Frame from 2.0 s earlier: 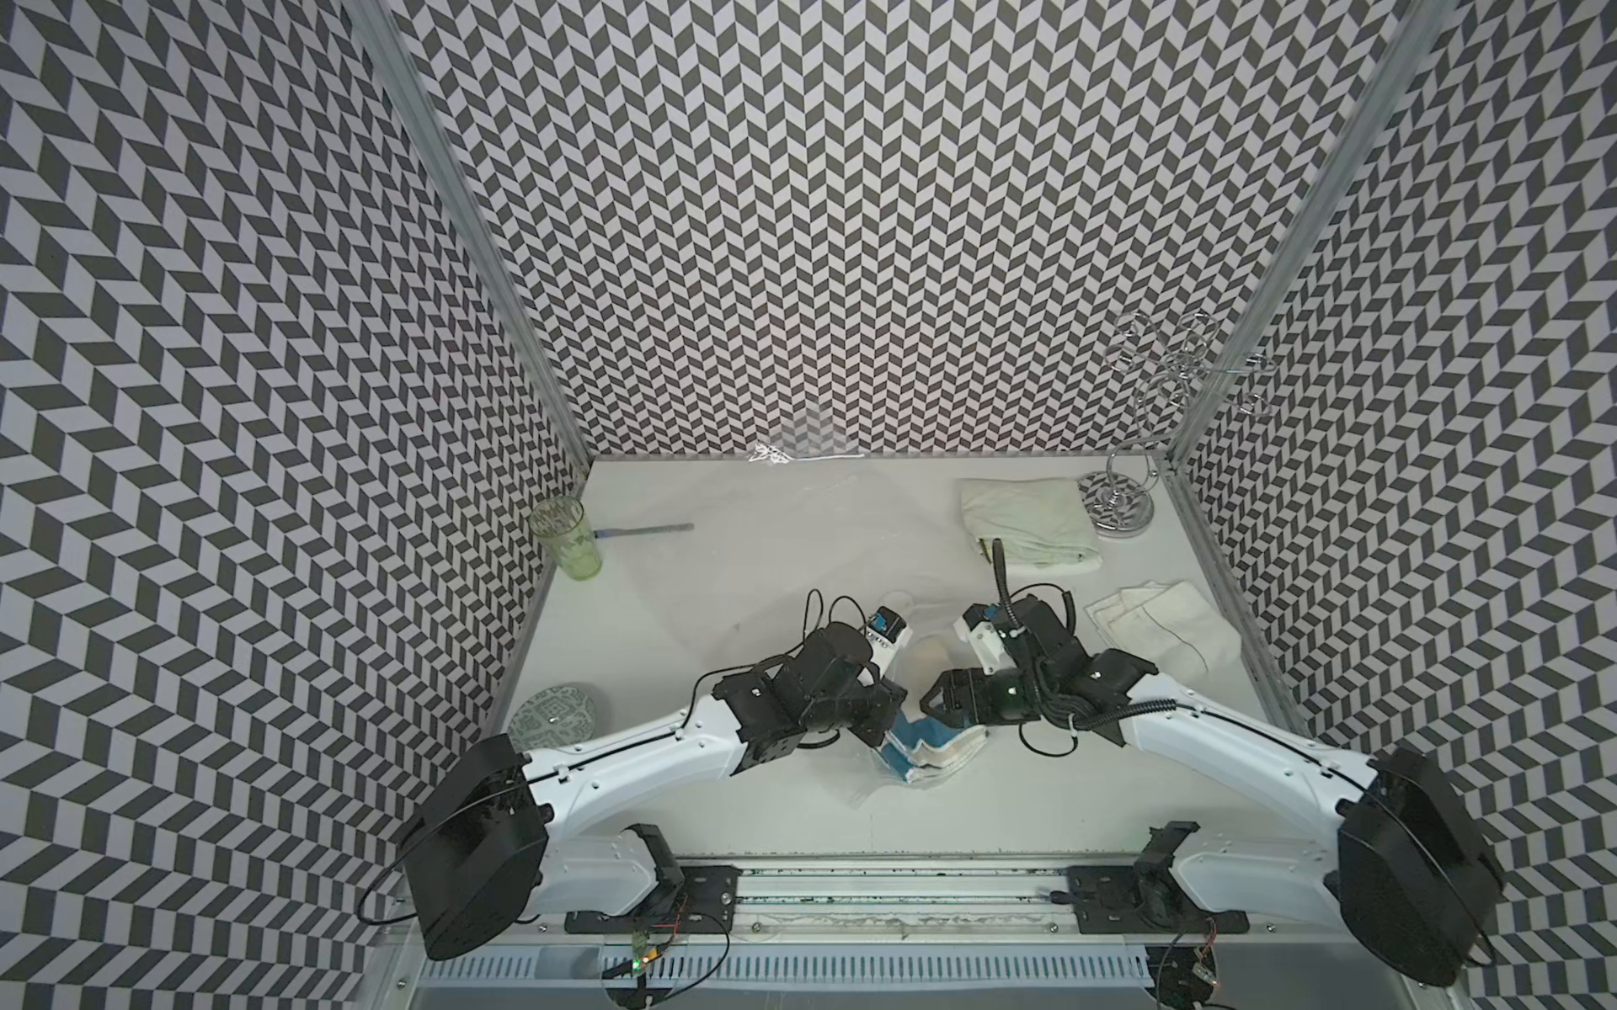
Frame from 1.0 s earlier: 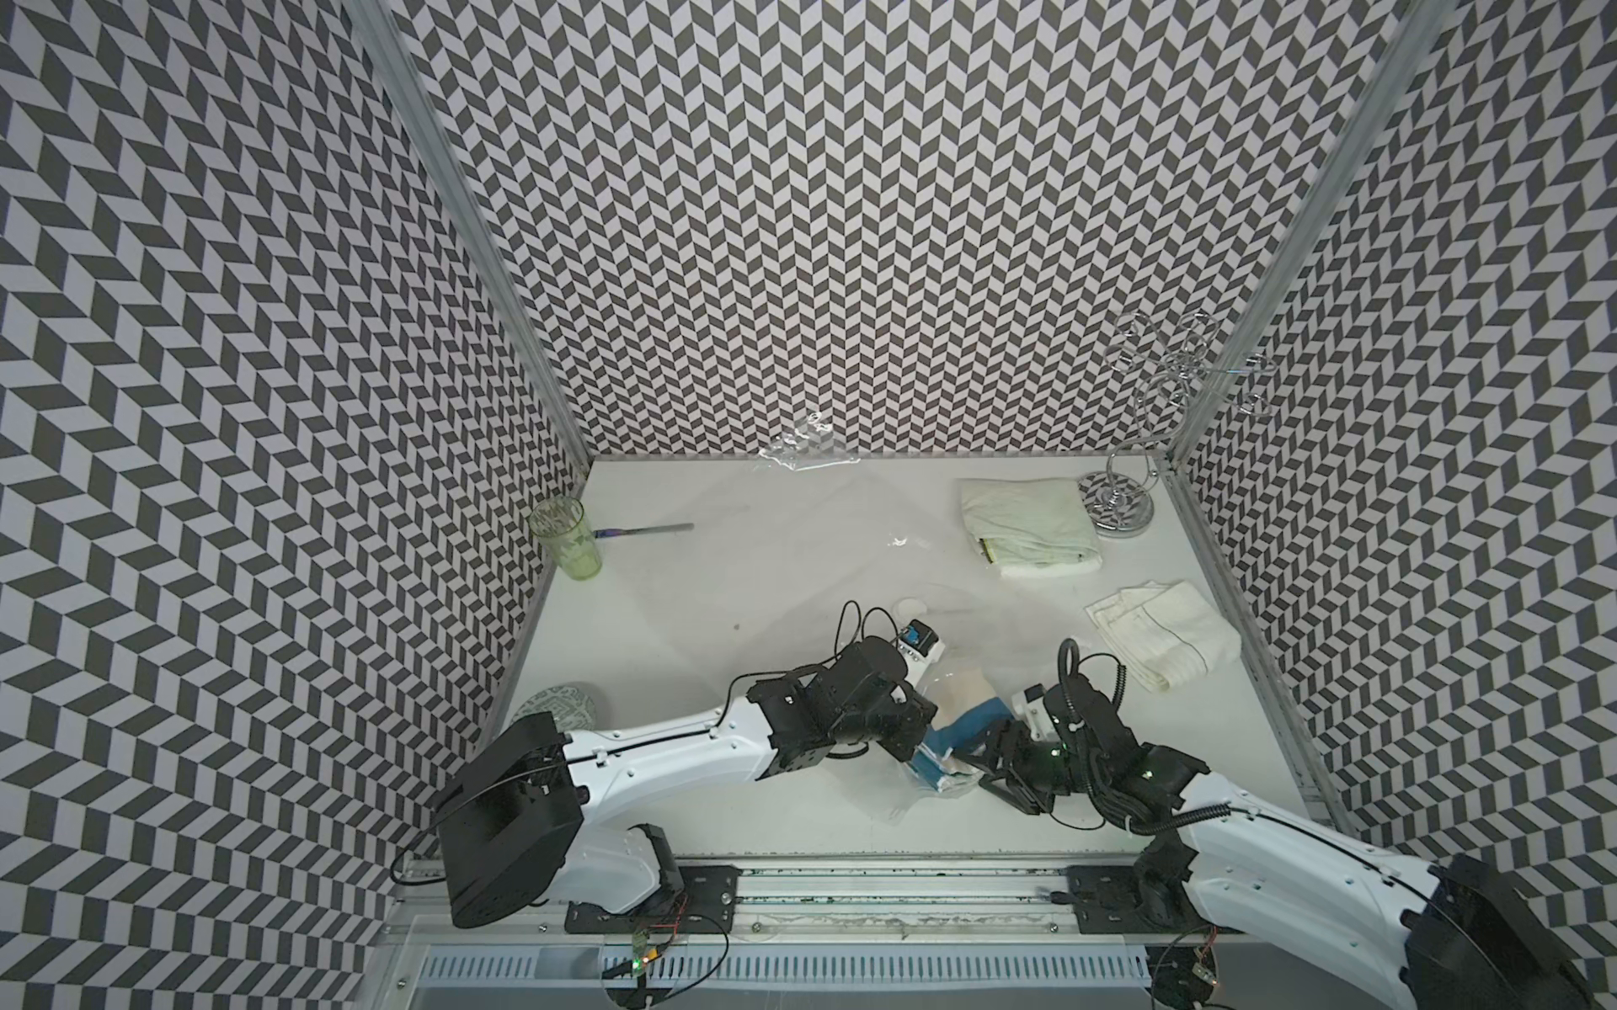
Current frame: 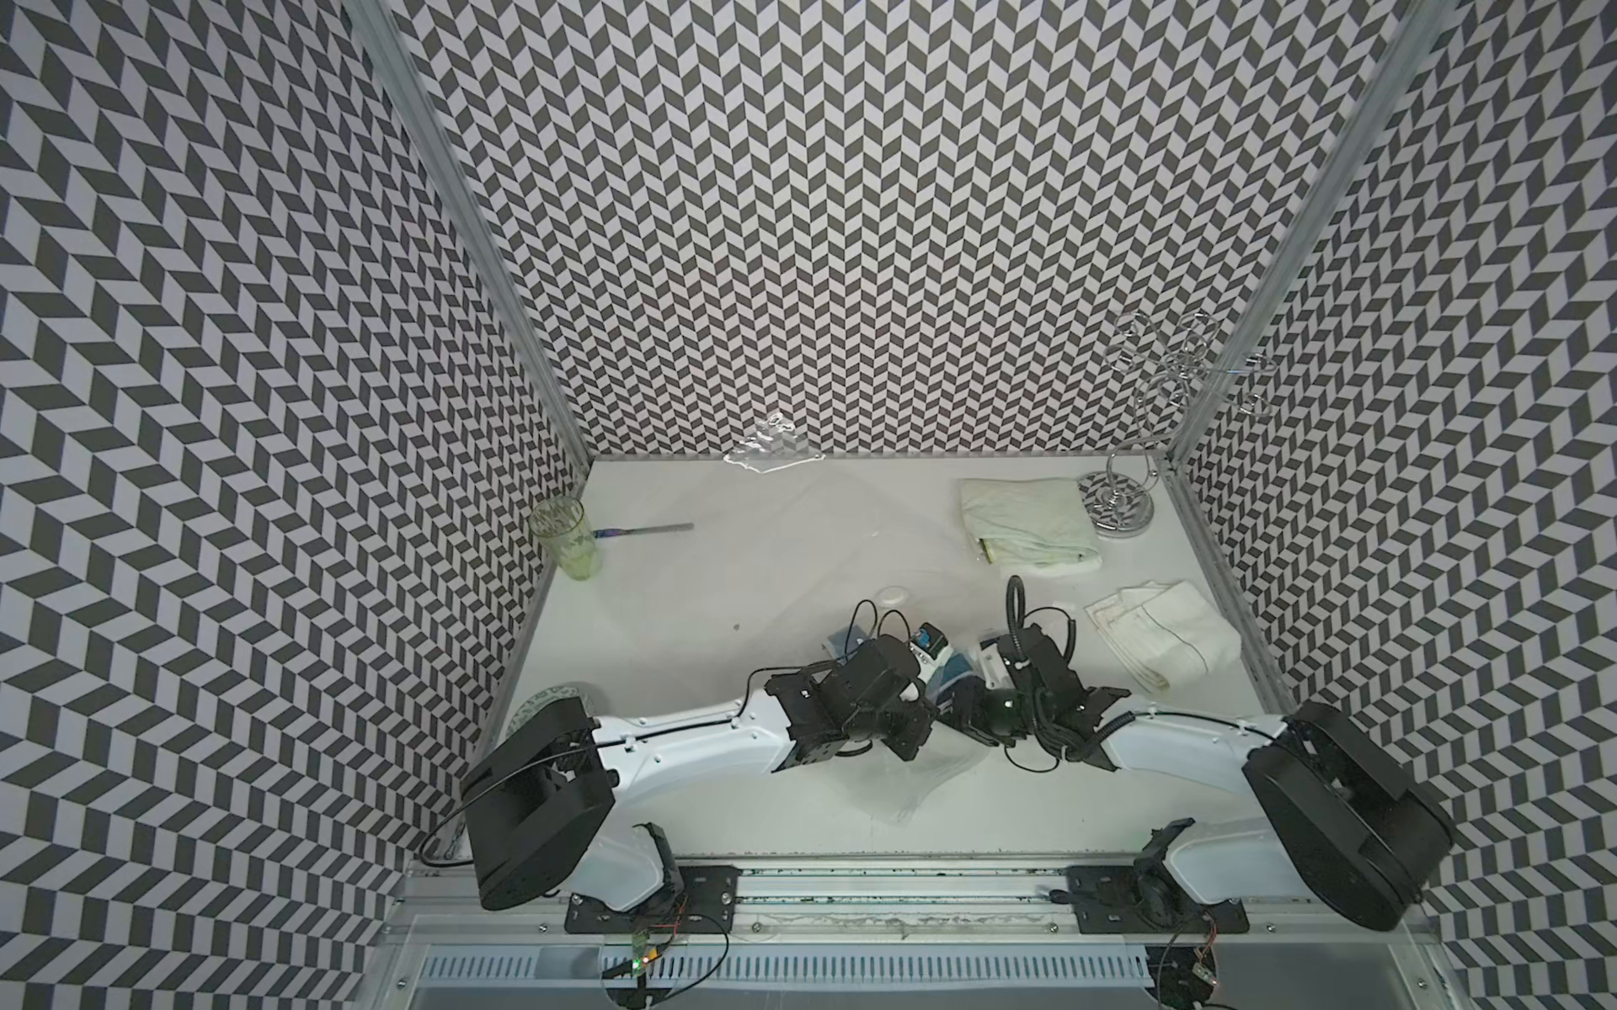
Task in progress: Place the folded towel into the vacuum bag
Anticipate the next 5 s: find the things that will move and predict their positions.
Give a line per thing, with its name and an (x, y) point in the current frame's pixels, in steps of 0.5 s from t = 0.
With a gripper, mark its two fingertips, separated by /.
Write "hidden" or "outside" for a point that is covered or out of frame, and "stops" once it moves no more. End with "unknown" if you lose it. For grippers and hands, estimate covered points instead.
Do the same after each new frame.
blue and beige folded towel: (900, 672) (895, 675) (891, 678) (888, 683) (886, 690) (881, 691) (872, 696) (851, 713) (845, 708) stops
robot's left gripper: (932, 710)/(938, 715) (949, 674)/(955, 678) (955, 651)/(956, 651) (953, 654)/(954, 655) (956, 664)/(957, 665) (965, 670)/(965, 670) (967, 663)/(968, 665) (933, 648)/(957, 671) (844, 592)/(880, 601) (770, 613)/(803, 605) (742, 630)/(770, 613)
robot's right gripper: (926, 712)/(942, 720) (930, 686)/(948, 706) (903, 679)/(903, 680) (918, 693)/(919, 693) (919, 698)/(944, 718) (909, 696)/(919, 708) (894, 717)/(895, 718) (887, 734)/(888, 734) (892, 723)/(893, 723) stops

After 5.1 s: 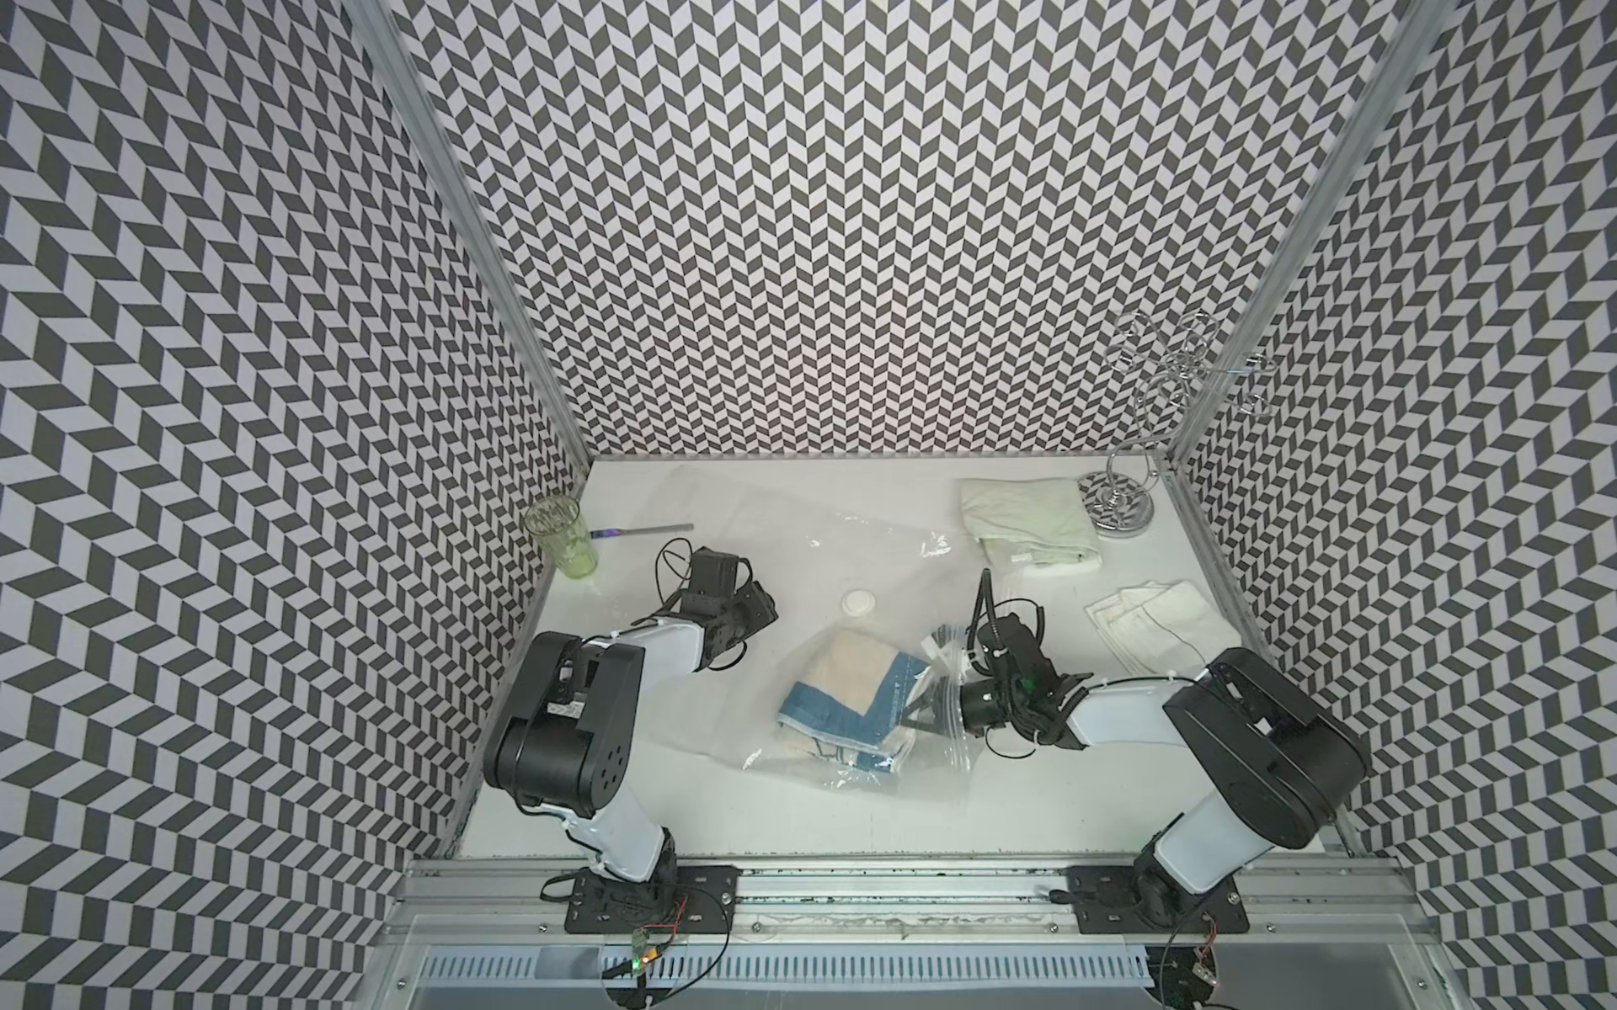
robot's left gripper: (745, 621)/(773, 604) (795, 583)/(818, 570) (846, 551)/(867, 543) (733, 608)/(759, 593) (772, 571)/(795, 559) (847, 537)/(869, 530) (855, 566)/(884, 562) (930, 600)/(966, 614) (938, 592)/(976, 613) (942, 618)/(975, 643) (948, 633)/(949, 634)

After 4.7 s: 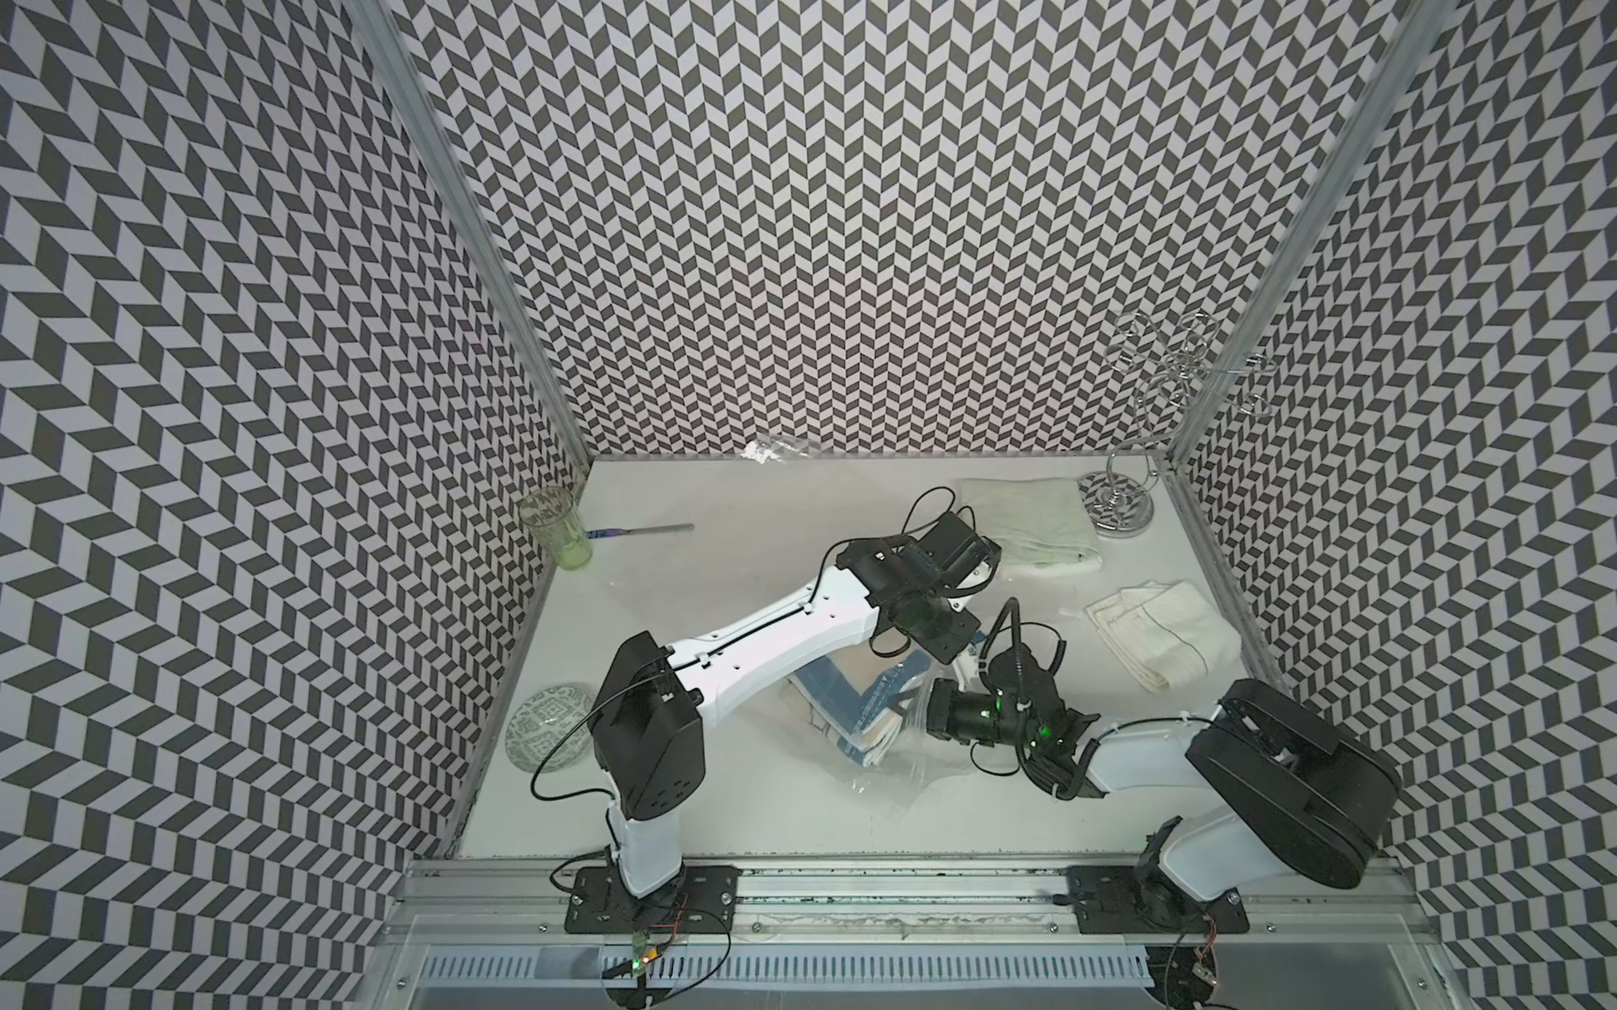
blue and beige folded towel: (859, 687) (857, 689) (847, 676) (836, 669) (823, 663) (816, 662) (812, 656) (796, 631) (797, 619) stops
clear plastic vacuum bag: (826, 616) (826, 616) (833, 610) (836, 609) (835, 609) (834, 612) (840, 613) (858, 609) stops
robot's left gripper: (941, 622)/(965, 642) (952, 626)/(953, 627) (975, 601)/(976, 601) (984, 600)/(985, 601) (979, 604)/(980, 605) (968, 600)/(969, 601) (967, 617)/(968, 618) (962, 606)/(963, 607) (967, 633)/(969, 633) (939, 640)/(954, 652) (882, 576)/(913, 590)
robot's right gripper: (888, 705)/(889, 705) (887, 705)/(888, 705) (861, 686)/(862, 687) (838, 679)/(838, 680) (825, 677)/(825, 678) (830, 695)/(851, 706) (830, 705)/(837, 711) (790, 668)/(792, 670) (796, 673)/(798, 674) (776, 652)/(789, 664) (825, 699)/(850, 715)

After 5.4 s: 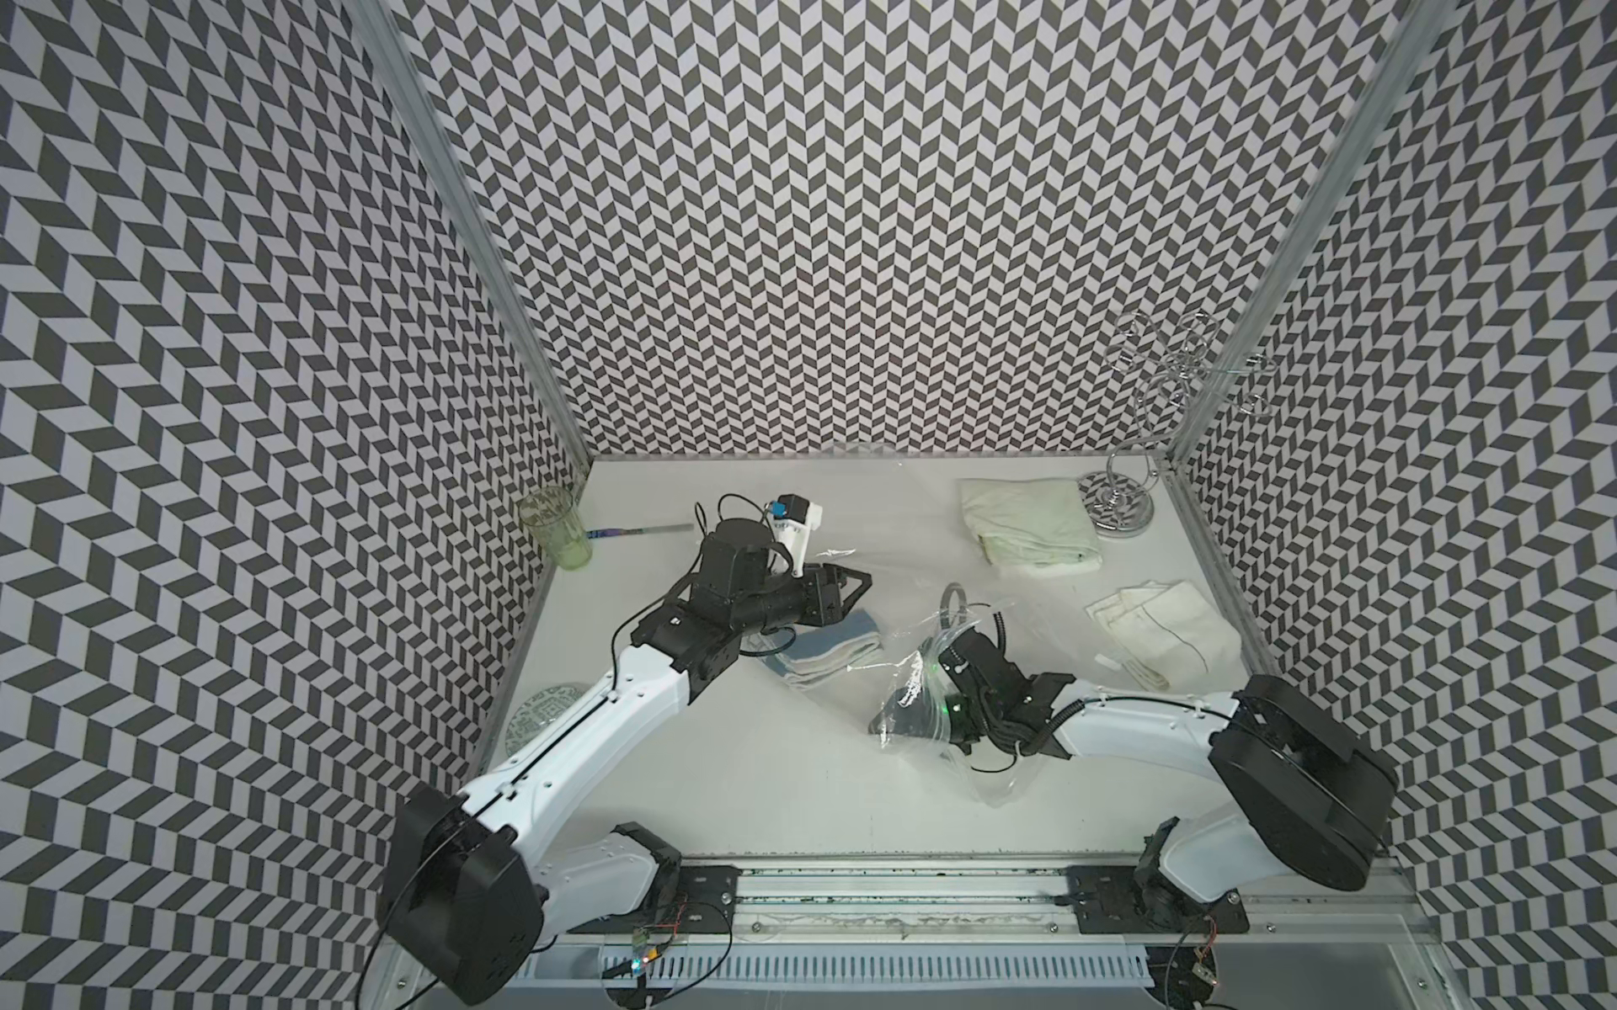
blue and beige folded towel: (821, 631) (829, 641) (822, 599) (804, 591) (791, 586) (780, 581) (778, 583) (778, 583) (778, 583) (780, 590) (781, 597)
white folded towel: (1165, 631) (1165, 631) (1165, 631) (1165, 631) (1165, 631) (1165, 631) (1165, 631) (1163, 632) (1161, 633) (1155, 629) (989, 581)
robot's left gripper: (844, 577)/(868, 578) (808, 636)/(825, 628) (803, 590)/(819, 581) (780, 587)/(798, 576) (834, 595)/(858, 589) (805, 681)/(827, 672) (784, 648)/(806, 638) (831, 567)/(868, 569) (773, 529)/(833, 529) (798, 544)/(840, 544) (789, 531)/(830, 530)
robot's right gripper: (870, 730)/(903, 743) (888, 736)/(923, 747) (932, 704)/(972, 709) (979, 572)/(1018, 576) (920, 563)/(948, 564) (941, 681)/(966, 682) (917, 680)/(941, 681) (1128, 621)/(1178, 671) (1172, 639)/(1202, 691) (1176, 642)/(1181, 652) (1042, 526)/(1047, 528)

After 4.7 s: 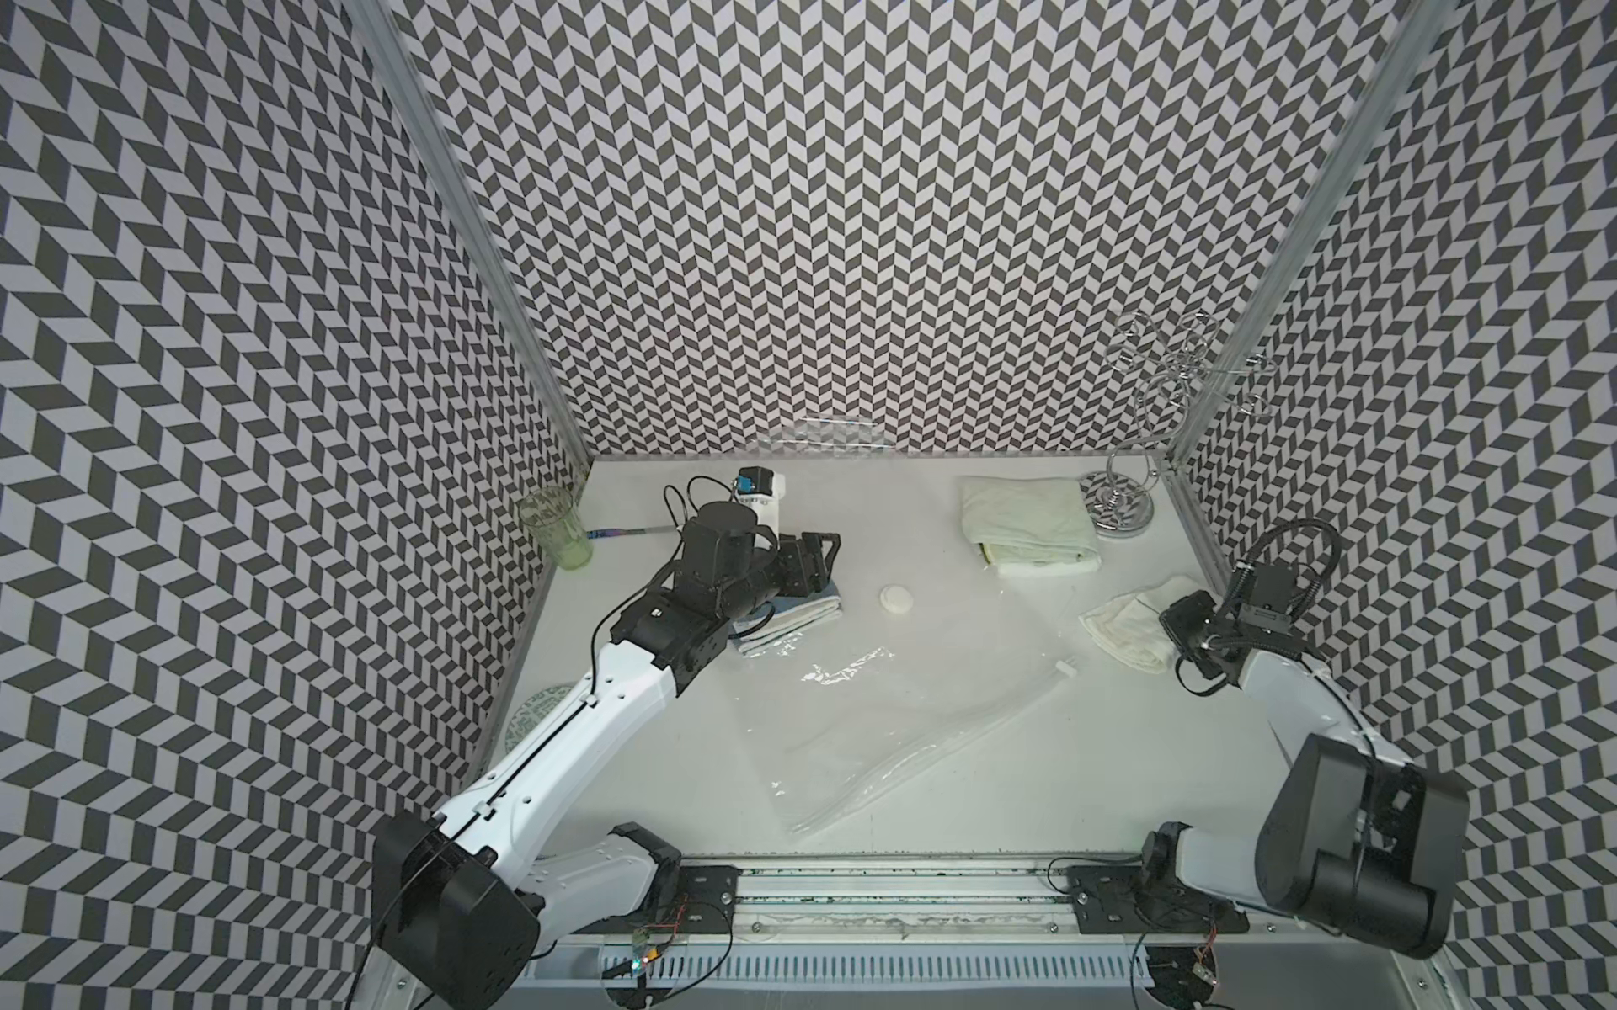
white folded towel: (1152, 626) (907, 558) (904, 648) (922, 666) (940, 684) (925, 687) (917, 689) (912, 689) (899, 678) (921, 639) (1015, 589)
robot's left gripper: (798, 540)/(839, 540) (772, 526)/(812, 522) (819, 577)/(851, 573) (925, 652)/(933, 651) (917, 701)/(923, 700) (916, 697)/(920, 695) (889, 684)/(894, 682) (875, 697)/(879, 695) (864, 689)/(868, 688) (851, 677)/(857, 674) (865, 660)/(891, 660)
robot's right gripper: (1170, 620)/(1174, 626) (928, 558)/(932, 559) (952, 684)/(985, 683) (984, 665)/(1014, 675) (973, 676)/(985, 678) (909, 679)/(914, 678) (915, 699)/(926, 697) (890, 708)/(931, 689) (895, 696)/(928, 675) (918, 675)/(929, 669) (1017, 597)/(1029, 597)

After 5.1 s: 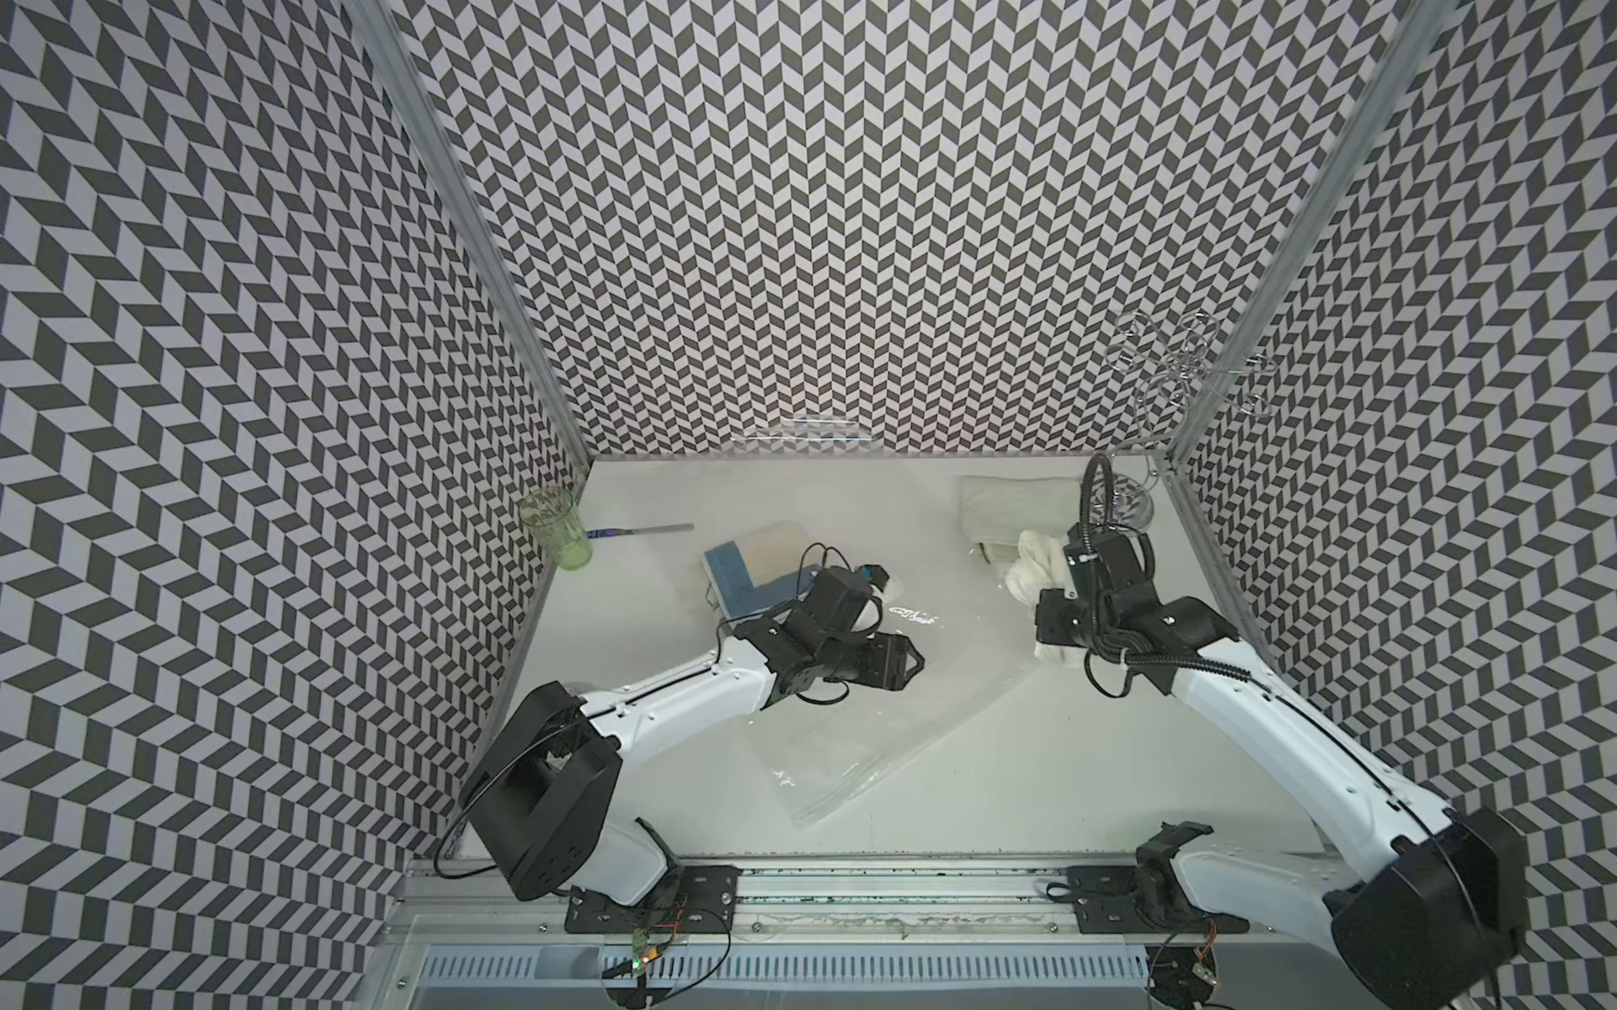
white folded towel: (1043, 588) (1046, 608) (1048, 624) (1001, 660) (942, 704) (928, 711) (914, 717) (902, 722) stops
robot's left gripper: (886, 659)/(922, 666) (895, 713)/(939, 754) (884, 700)/(907, 730) (902, 666)/(903, 666) (912, 632)/(913, 633) (916, 620)/(916, 620) (914, 625)/(915, 625) (915, 637)/(916, 637) (922, 643)/(923, 643) stops
robot's right gripper: (1040, 611)/(1051, 612) (1045, 636)/(1054, 638) (1039, 642)/(1049, 644) (1017, 665)/(1026, 666) (931, 722)/(939, 720) (939, 728)/(948, 725) (885, 720)/(919, 706) (944, 691)/(985, 686) (956, 752)/(990, 761) (947, 733)/(960, 738) (936, 709)/(963, 716)

